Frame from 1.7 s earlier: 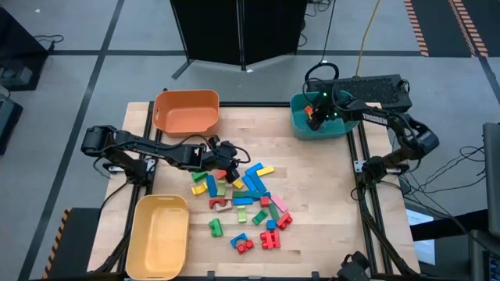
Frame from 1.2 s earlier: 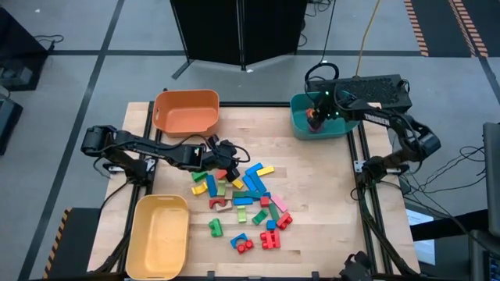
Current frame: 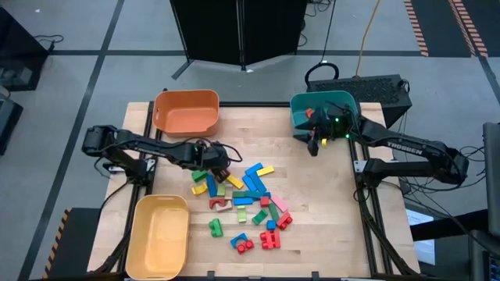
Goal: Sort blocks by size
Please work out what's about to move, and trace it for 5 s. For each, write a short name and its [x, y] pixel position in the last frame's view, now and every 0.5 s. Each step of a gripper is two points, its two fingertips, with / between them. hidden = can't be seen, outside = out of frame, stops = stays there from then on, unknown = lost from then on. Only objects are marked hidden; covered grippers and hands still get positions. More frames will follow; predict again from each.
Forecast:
green arch block: hidden hidden hidden hidden hidden [240, 172] [249, 179] [252, 181] stops
robot's left gripper: [217, 157]/[222, 164] [213, 160]/[218, 166] [218, 162]/[221, 166] [220, 163]/[220, 164] [226, 165]/[226, 165] [241, 176]/[241, 176] [248, 186]/[248, 186] [250, 187]/[250, 188] stops
robot's right gripper: [293, 136]/[295, 128] [290, 141]/[292, 133] [290, 142]/[292, 134] [289, 143]/[291, 135] [288, 155]/[288, 146] [279, 172]/[277, 162] [270, 176]/[267, 167] [260, 182]/[257, 173] [258, 186]/[255, 177] [253, 187]/[249, 179] [251, 186]/[249, 180]

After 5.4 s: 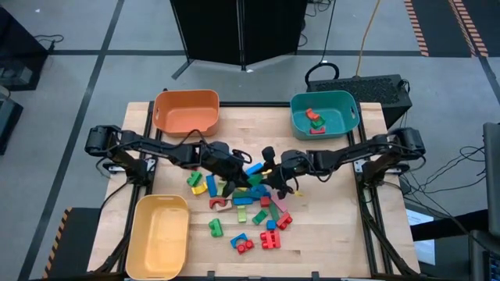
green arch block: [255, 180] [271, 159] [286, 139] [300, 122] [313, 113] [317, 111] [318, 113] [319, 115] [320, 116] hidden hidden
robot's left gripper: [252, 184]/[251, 188] [249, 183]/[248, 187] [233, 166]/[234, 170] [222, 163]/[225, 167] [217, 163]/[220, 167] [217, 163]/[219, 166] [216, 157]/[219, 161] [202, 167]/[205, 170] [214, 166]/[216, 170] [214, 182]/[216, 189] [206, 178]/[210, 188]
robot's right gripper: [254, 179]/[252, 173] [260, 168]/[259, 162] [281, 149]/[281, 142] [300, 124]/[302, 118] [316, 114]/[319, 110] [317, 116]/[322, 112] [314, 112]/[322, 106] [308, 111]/[314, 105] [303, 116]/[307, 109] [296, 132]/[299, 124] [294, 139]/[296, 130]

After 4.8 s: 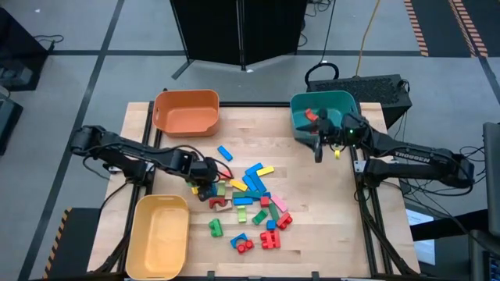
yellow arch block: [199, 188] [199, 188] [198, 188] [201, 187] [217, 181] [245, 167] [260, 158] [264, 156] [266, 156] [271, 158] [271, 159]
robot's left gripper: [207, 178]/[211, 187] [205, 179]/[209, 189] [202, 183]/[205, 189] [205, 184]/[207, 189] [227, 179]/[229, 184] [251, 164]/[253, 170] [263, 155]/[264, 162] [267, 153]/[268, 159] [269, 153]/[269, 160] [274, 154]/[274, 161] [274, 149]/[276, 160]
robot's right gripper: [294, 138]/[296, 130] [294, 140]/[295, 131] [293, 141]/[295, 132] [293, 141]/[295, 133] [285, 153]/[286, 145] [274, 162]/[274, 153] [268, 166]/[267, 158] [266, 163]/[265, 155] [266, 165]/[265, 156] stops

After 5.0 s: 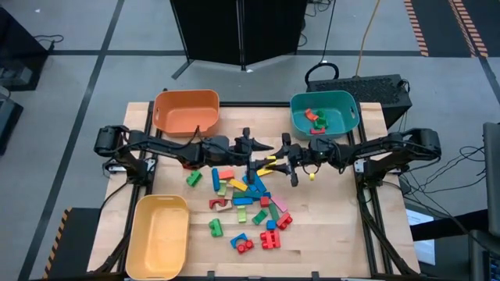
yellow arch block: [271, 159] [280, 141] [295, 122] [307, 111] [310, 111] [308, 114] [303, 117] stops
robot's left gripper: [274, 149]/[276, 160] [263, 146]/[264, 161] [254, 148]/[257, 161] [248, 146]/[252, 159] [248, 146]/[252, 159] [246, 147]/[250, 160] [245, 149]/[249, 162] [249, 170]/[251, 183] [252, 187]/[254, 200] [255, 210]/[258, 222] [256, 214]/[260, 226]
robot's right gripper: [266, 166]/[265, 160] [270, 150]/[271, 145] [290, 124]/[292, 119] [304, 112]/[307, 108] [308, 115]/[311, 112] [308, 115]/[312, 111] [310, 110]/[315, 105] [309, 111]/[314, 105] [297, 128]/[300, 121] [290, 144]/[293, 136] [289, 156]/[291, 148]

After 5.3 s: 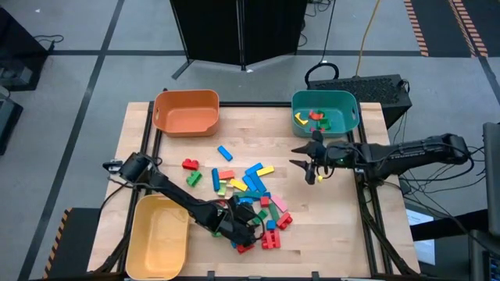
green arch block: [260, 217] [260, 217] [260, 216] [259, 214] [260, 213] [262, 207] [267, 202] [271, 197] [274, 194] [275, 190] [283, 173]
robot's left gripper: [255, 213]/[260, 225] [253, 213]/[258, 224] [252, 209]/[258, 221] [253, 212]/[256, 219] [253, 212]/[255, 218] [255, 201]/[257, 207] [261, 191]/[263, 197] [267, 191]/[269, 198] [269, 191]/[271, 198] [268, 192]/[271, 200] [262, 190]/[265, 202]
robot's right gripper: [289, 160]/[291, 152] [289, 162]/[291, 154] [290, 164]/[292, 155] [291, 168]/[293, 159] [291, 168]/[293, 159] [289, 177]/[289, 168] [281, 195]/[280, 185] [277, 203]/[274, 188] [276, 200]/[275, 190] [276, 195]/[275, 188] [282, 178]/[282, 171]

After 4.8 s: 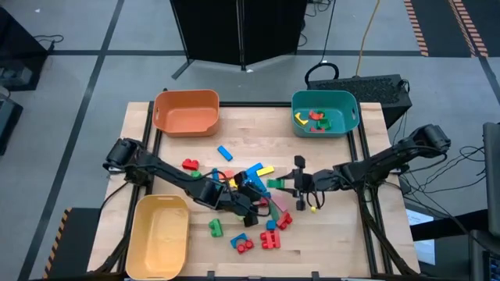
green arch block: [276, 183] [293, 156] [309, 133] hidden [316, 117] [313, 120] stops
robot's right gripper: [276, 187]/[277, 180] [293, 159]/[295, 153] [311, 131]/[314, 126] [318, 121]/[322, 117] [315, 120]/[320, 116] [313, 118]/[320, 113] [305, 116]/[311, 111] [303, 121]/[308, 114] [301, 124]/[306, 117] [298, 129]/[302, 122] [292, 159]/[291, 149]

